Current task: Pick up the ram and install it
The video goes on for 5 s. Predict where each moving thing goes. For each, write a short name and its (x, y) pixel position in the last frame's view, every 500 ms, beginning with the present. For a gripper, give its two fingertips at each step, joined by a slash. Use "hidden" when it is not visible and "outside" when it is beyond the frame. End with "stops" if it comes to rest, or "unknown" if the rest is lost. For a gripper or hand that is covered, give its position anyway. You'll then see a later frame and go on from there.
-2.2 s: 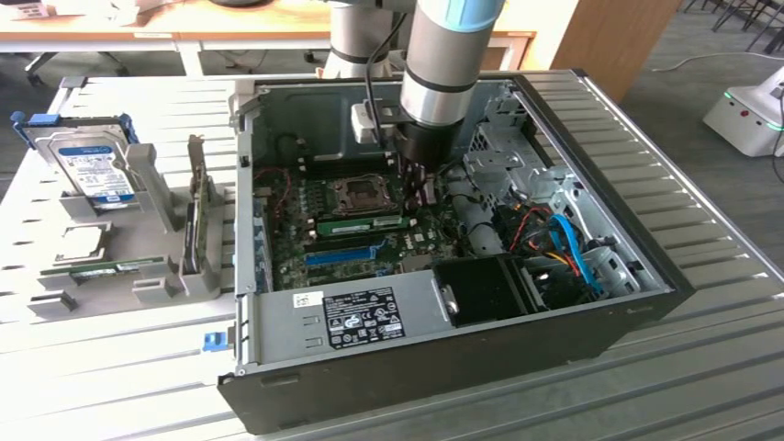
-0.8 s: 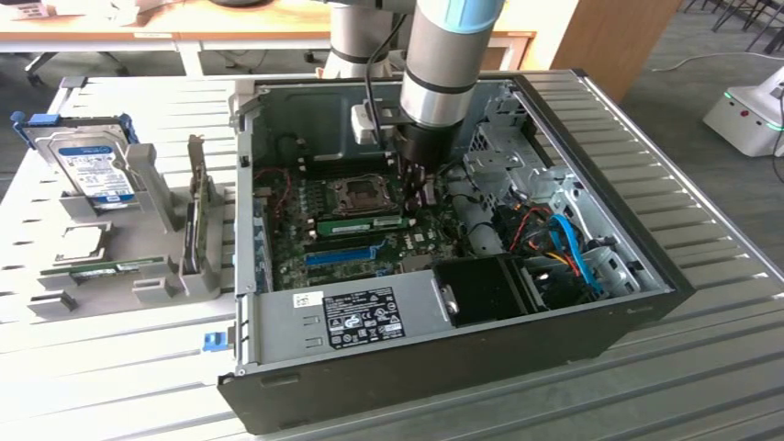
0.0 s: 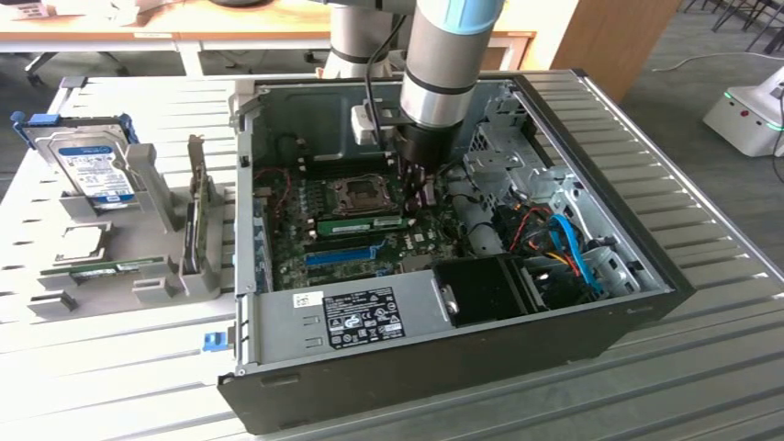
robot gripper: (404, 220)/(404, 216) (404, 220)/(404, 215) (404, 219)/(404, 215) (405, 217)/(405, 212) (405, 213)/(405, 208) (406, 208)/(406, 203) (406, 206)/(406, 201) (405, 206)/(405, 202) (403, 207)/(403, 202) (394, 208)/(394, 203) (384, 210)/(384, 205)

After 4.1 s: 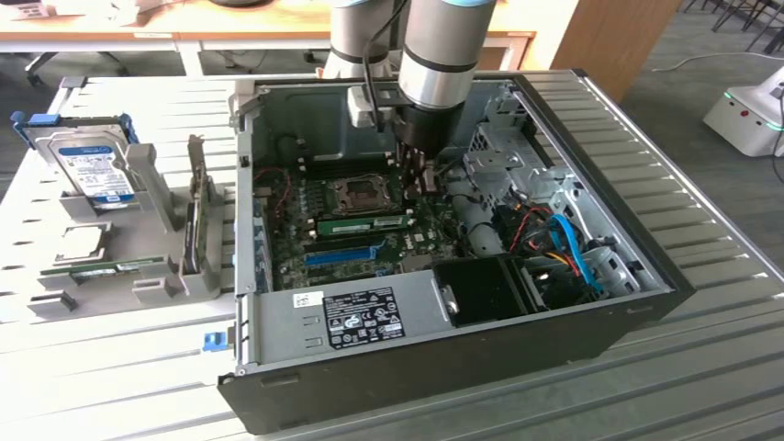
robot gripper: (403, 207)/(403, 202) (392, 208)/(392, 204) (381, 210)/(381, 205) (371, 211)/(371, 206) (362, 212)/(362, 207) (354, 212)/(354, 207) (349, 213)/(349, 208) stops

